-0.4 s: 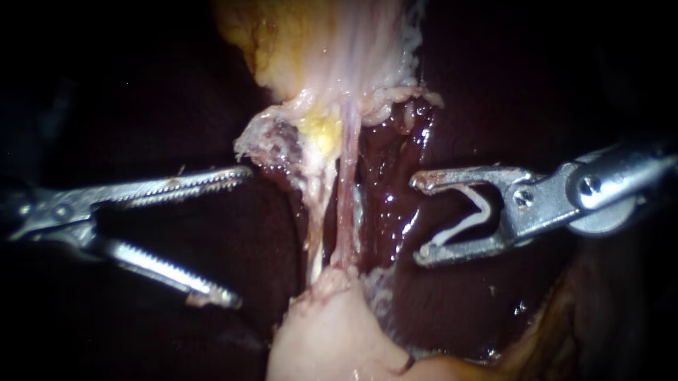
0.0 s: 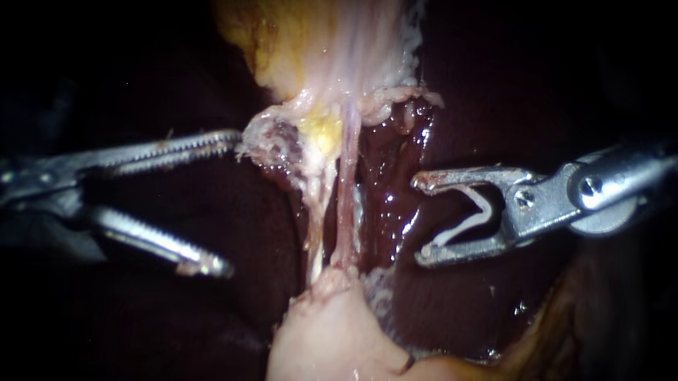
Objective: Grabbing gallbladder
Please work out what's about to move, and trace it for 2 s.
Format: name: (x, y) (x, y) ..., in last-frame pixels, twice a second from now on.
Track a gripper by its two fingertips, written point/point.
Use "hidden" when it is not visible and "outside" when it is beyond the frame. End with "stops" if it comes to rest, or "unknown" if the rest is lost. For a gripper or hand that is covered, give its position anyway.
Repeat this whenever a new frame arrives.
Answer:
yellow and pink gallbladder: (323, 70) (323, 70) (326, 69) (316, 64) (286, 59)
left gripper: (243, 137)/(231, 271) (255, 81)/(254, 170) (278, 108)/(286, 155) (247, 99)/(251, 113) (195, 74)/(198, 85)

